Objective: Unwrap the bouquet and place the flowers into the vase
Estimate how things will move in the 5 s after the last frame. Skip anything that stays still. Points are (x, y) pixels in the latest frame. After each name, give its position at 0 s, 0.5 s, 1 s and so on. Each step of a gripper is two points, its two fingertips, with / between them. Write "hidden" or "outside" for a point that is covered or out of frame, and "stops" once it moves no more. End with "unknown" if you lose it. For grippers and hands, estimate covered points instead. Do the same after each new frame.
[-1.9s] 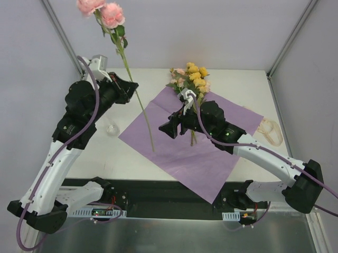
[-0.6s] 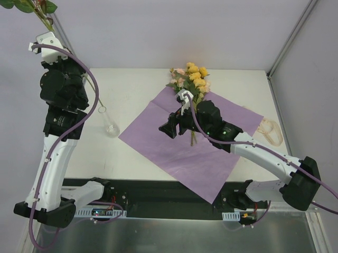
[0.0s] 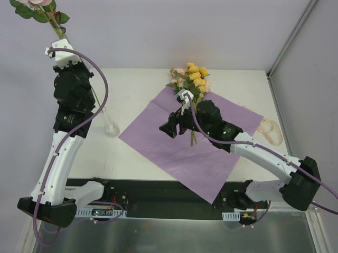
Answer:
pink peony stem: (53, 27) (63, 38) (63, 48) (61, 57) (52, 72) (52, 75) (51, 72) stops
peach rose stem: (182, 91) (182, 91) (182, 91) (182, 91) (182, 91) (182, 91) (182, 91) (182, 91) (180, 91) (176, 89) (172, 85)
robot's left gripper: (72, 57)/(73, 56) (82, 71)/(83, 70) (85, 83)/(89, 81) (88, 86)/(89, 86) (82, 97)/(100, 90) (116, 100)/(135, 99) (150, 97)/(159, 97) (156, 110)/(166, 111) (156, 110)/(166, 111) (158, 112)/(166, 113) (161, 112)/(168, 111)
robot's right gripper: (160, 127)/(168, 119) (160, 127)/(168, 119) (159, 128)/(167, 120) (159, 129)/(167, 121) (159, 129)/(167, 121) (169, 119)/(181, 114) (184, 115)/(193, 112) (187, 118)/(192, 116) (188, 118)/(190, 118) (187, 117)/(187, 117) (180, 114)/(180, 114)

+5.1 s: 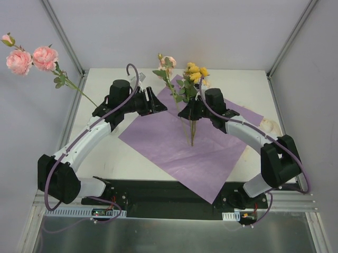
peach rose stem: (171, 84) (164, 79) (158, 75) (153, 69) (102, 41) (84, 34) (85, 39) (80, 37) (82, 44) (82, 54) (81, 63)
robot's left gripper: (160, 109)/(167, 107) (164, 103)/(171, 100) (167, 99)/(170, 97) (166, 97)/(167, 97) (120, 68)/(121, 69) (91, 59)/(93, 59) (92, 65)/(93, 65) (86, 59)/(87, 59) (90, 68)/(91, 68) (89, 80)/(91, 79) (90, 85)/(91, 84)
robot's right gripper: (179, 114)/(179, 114) (175, 111)/(175, 111) (171, 114)/(171, 114) (167, 117)/(169, 116) (169, 118)/(175, 114) (169, 118)/(175, 114) (168, 118)/(174, 115) (167, 118)/(174, 115) stops

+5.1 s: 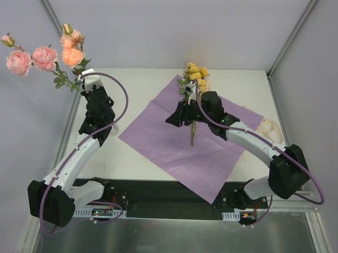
peach rose stem: (80, 66) (87, 76) (92, 79) stops
pale blush rose stem: (190, 94) (190, 94) (190, 94) (190, 94) (190, 94) (190, 94) (188, 93) (183, 89) (179, 83) (172, 81) (167, 75)
robot's left gripper: (90, 87)/(92, 86) (87, 93)/(99, 89) (99, 96)/(119, 94) (142, 87)/(155, 90) (151, 105)/(160, 106) (150, 104)/(160, 106) (151, 104)/(160, 106) (151, 106)/(161, 108) (156, 110)/(165, 112) (164, 110)/(172, 110) (166, 96)/(171, 96)
robot's right gripper: (166, 120)/(172, 117) (166, 121)/(172, 118) (165, 120)/(172, 117) (183, 111)/(192, 111) (187, 117)/(193, 117) (187, 117)/(192, 117) (187, 118)/(188, 118) (186, 113)/(186, 113) (180, 109)/(180, 109) (178, 115)/(178, 115) (177, 117)/(177, 117)

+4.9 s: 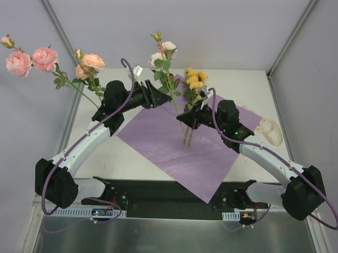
pale blush rose stem: (167, 75) (166, 75) (166, 75) (122, 63) (66, 48) (66, 51) (68, 54) (70, 58) (68, 60) (72, 65) (77, 72)
robot's left gripper: (166, 97)/(171, 97) (169, 94)/(172, 94) (171, 92)/(172, 92) (139, 83)/(140, 83) (80, 63)/(81, 64) (77, 62)/(78, 62) (76, 66)/(78, 65) (80, 71)/(81, 70) (77, 74)/(78, 73) (80, 77)/(81, 76) (78, 82)/(86, 78)
robot's right gripper: (177, 116)/(177, 116) (177, 118)/(177, 118) (175, 121)/(176, 120) (175, 126)/(184, 117) (176, 126)/(185, 118) (176, 127)/(185, 118) (175, 127)/(185, 119) stops

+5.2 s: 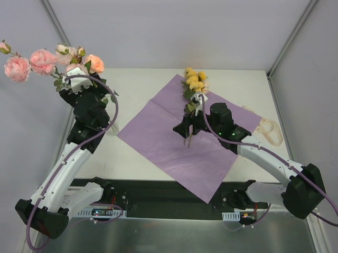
pale blush rose stem: (80, 75) (88, 90) (90, 92) stops
yellow rose stem: (193, 94) (193, 94) (193, 94) (193, 94) (193, 94) (192, 94) (191, 94) (184, 82) (176, 62) (175, 54) (170, 54)
robot's left gripper: (72, 88)/(92, 79) (82, 95)/(107, 92) (121, 90)/(140, 102) (160, 100)/(169, 106) (163, 111)/(171, 117) (163, 111)/(171, 118) (164, 112)/(172, 118) (164, 113)/(172, 119) (164, 113)/(173, 116) (165, 87)/(174, 90) (170, 81)/(181, 84)
robot's right gripper: (173, 128)/(183, 121) (172, 126)/(182, 119) (184, 120)/(199, 121) (191, 124)/(194, 124) (183, 127)/(188, 128) (184, 137)/(189, 138) (187, 137)/(187, 137) (184, 127)/(184, 127) (182, 124)/(182, 124) (183, 128)/(183, 128) (184, 129)/(184, 129)

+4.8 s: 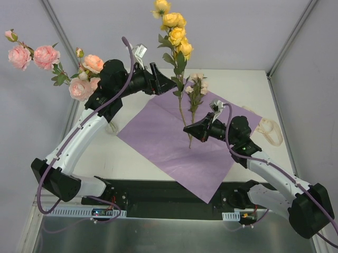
yellow rose stem: (175, 53) (167, 56) (167, 57) (135, 62) (76, 72) (67, 69) (74, 64) (83, 65) (93, 69) (99, 69) (98, 69)
robot's left gripper: (167, 81)/(177, 83) (173, 79)/(183, 82) (176, 80)/(177, 81) (154, 87)/(155, 88) (89, 90)/(90, 90) (79, 81)/(80, 81) (82, 72)/(84, 72) (85, 77)/(87, 77) (93, 80)/(94, 81) stops
robot's right gripper: (184, 128)/(184, 128) (184, 131)/(184, 131) (184, 132)/(184, 132) (185, 133)/(196, 123) (186, 131)/(197, 123) (186, 131)/(197, 123) (186, 131)/(197, 123) (186, 131)/(197, 123) (186, 131)/(197, 123) stops

